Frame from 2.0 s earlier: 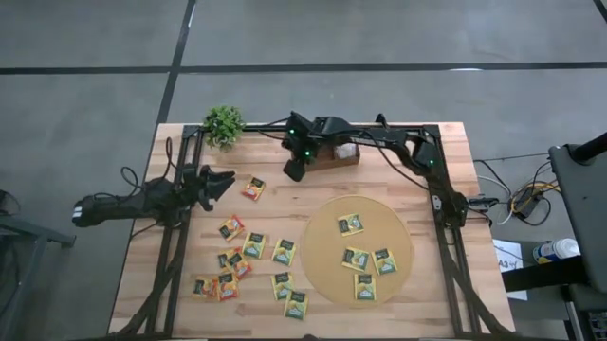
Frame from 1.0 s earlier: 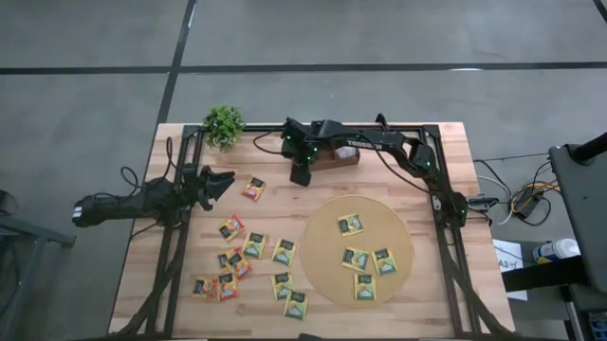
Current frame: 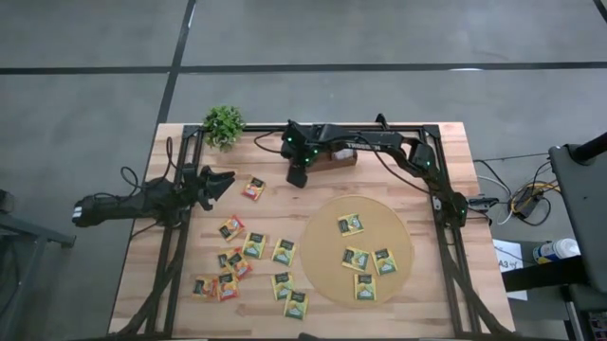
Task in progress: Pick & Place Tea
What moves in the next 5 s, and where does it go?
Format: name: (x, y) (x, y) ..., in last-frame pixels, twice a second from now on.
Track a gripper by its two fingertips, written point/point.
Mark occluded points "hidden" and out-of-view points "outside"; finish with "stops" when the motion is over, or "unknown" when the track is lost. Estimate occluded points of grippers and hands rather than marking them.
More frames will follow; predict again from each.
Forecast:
robot's right gripper: (290, 175)/(293, 165) (284, 164)/(289, 156) (304, 150)/(313, 142) (333, 151)/(343, 146) (345, 154)/(353, 151) (343, 155)/(352, 152) (347, 158)/(356, 156) (346, 157)/(353, 156) (352, 159)/(352, 159) stops

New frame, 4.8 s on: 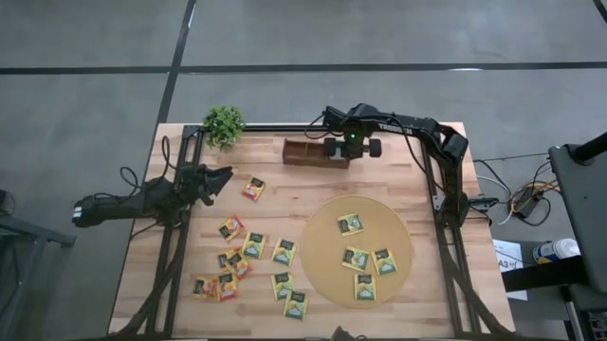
yellow-green tea packet: (350, 224) (350, 224) (350, 224) (350, 224) (350, 224) (350, 224) (350, 224) (351, 225) (349, 223) (329, 199) (309, 162)
robot's right gripper: (349, 159)/(349, 160) (349, 162)/(349, 162) (348, 163)/(352, 163) (350, 160)/(359, 154) (342, 191)/(338, 182) (340, 213)/(335, 206) (341, 219)/(336, 214) (341, 223)/(338, 218) (346, 221)/(345, 221) (321, 198)/(321, 198) (310, 145)/(310, 145)

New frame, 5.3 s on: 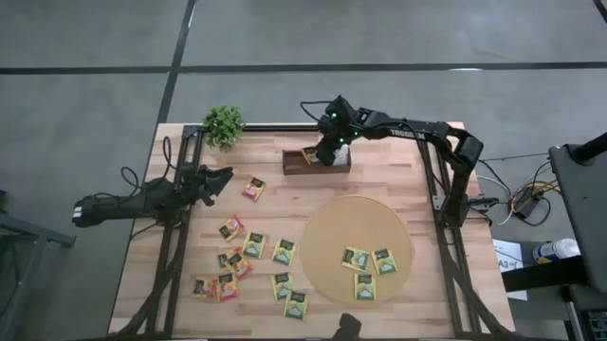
robot's right gripper: (315, 149)/(315, 149) (317, 147)/(317, 147) (318, 139)/(318, 139) (316, 141)/(316, 141) (316, 143)/(316, 143) (318, 152)/(319, 150) (323, 153)/(325, 143) (334, 164)/(335, 154) (358, 207)/(354, 198) (347, 235)/(339, 225) (349, 248)/(342, 238)

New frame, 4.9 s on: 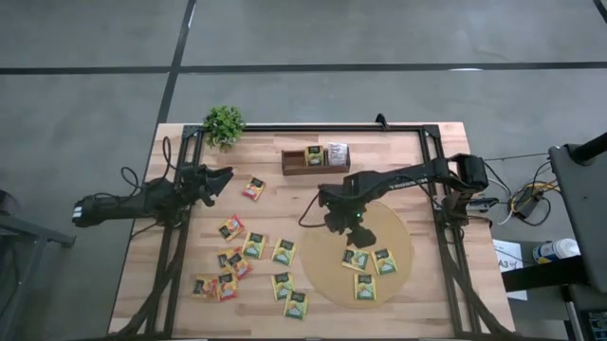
yellow-green tea packet: (356, 259) (356, 259) (356, 258) (346, 251) (333, 241) (318, 206) (310, 167) (313, 158) stops
robot's right gripper: (348, 245)/(341, 235) (352, 254)/(346, 244) (351, 248)/(348, 242) (347, 242)/(347, 242) (331, 234)/(331, 234) (318, 194)/(318, 194) (318, 159)/(318, 159) (318, 144)/(318, 144) stops

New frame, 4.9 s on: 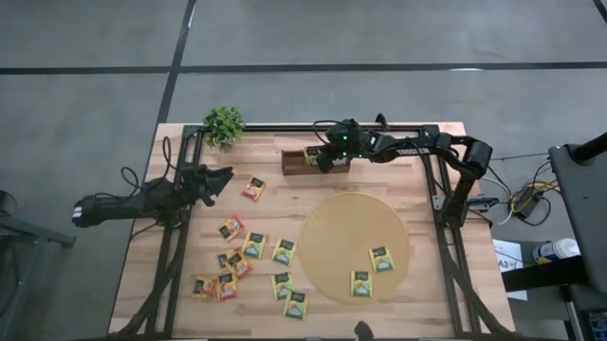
robot's right gripper: (319, 148)/(319, 148) (320, 143)/(320, 143) (322, 150)/(325, 147) (316, 151)/(321, 143) (338, 171)/(339, 161) (358, 203)/(356, 193) (361, 230)/(361, 219) (365, 271)/(364, 260) (371, 276)/(371, 265) (368, 281)/(368, 270) (364, 281)/(365, 276)

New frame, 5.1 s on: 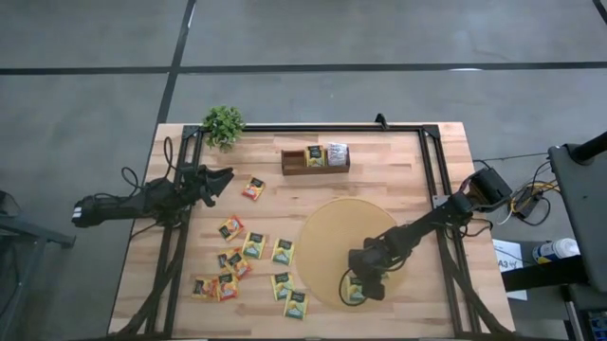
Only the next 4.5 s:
yellow-green tea packet: (357, 289) (356, 286) (350, 262) (342, 217) (333, 172) (321, 151) (318, 153) (316, 157) stops
robot's right gripper: (366, 279)/(366, 277) (362, 274)/(362, 274) (356, 253)/(356, 253) (351, 213)/(351, 213) (343, 162)/(343, 162) (328, 141)/(328, 141) (323, 150)/(323, 150) (321, 156)/(321, 156) (322, 153)/(322, 150) (337, 162)/(337, 151)

